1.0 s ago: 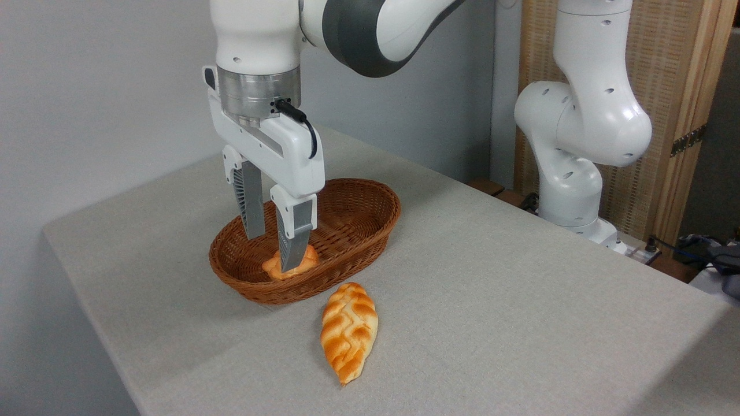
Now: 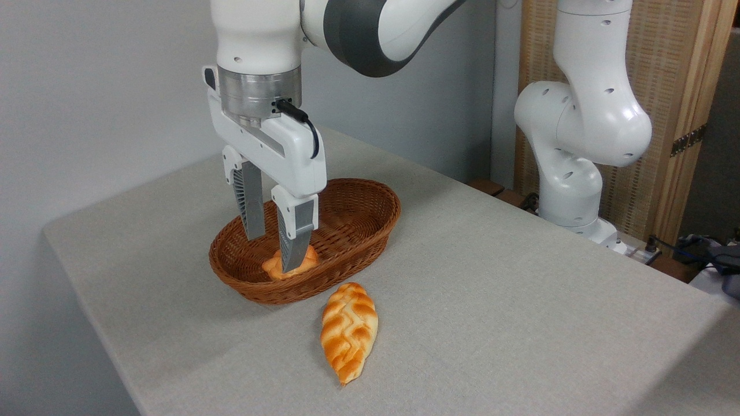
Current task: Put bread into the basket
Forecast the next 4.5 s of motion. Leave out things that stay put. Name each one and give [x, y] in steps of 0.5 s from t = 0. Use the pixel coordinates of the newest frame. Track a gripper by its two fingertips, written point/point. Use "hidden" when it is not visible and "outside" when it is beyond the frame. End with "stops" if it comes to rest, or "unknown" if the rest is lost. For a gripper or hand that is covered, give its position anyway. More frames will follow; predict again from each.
long braided bread: [349, 330] [349, 330] [349, 330] [348, 330] [346, 330] [340, 330] [338, 330] [301, 284] [264, 231] [264, 251]
robot gripper: [251, 239]/[286, 273] [271, 266]/[325, 286] [303, 301]/[366, 312] [313, 320]/[374, 332] [312, 329]/[370, 341] [317, 333]/[362, 344] [318, 329]/[350, 340] [280, 278]/[314, 291] [244, 223]/[266, 238] [235, 214]/[272, 238]

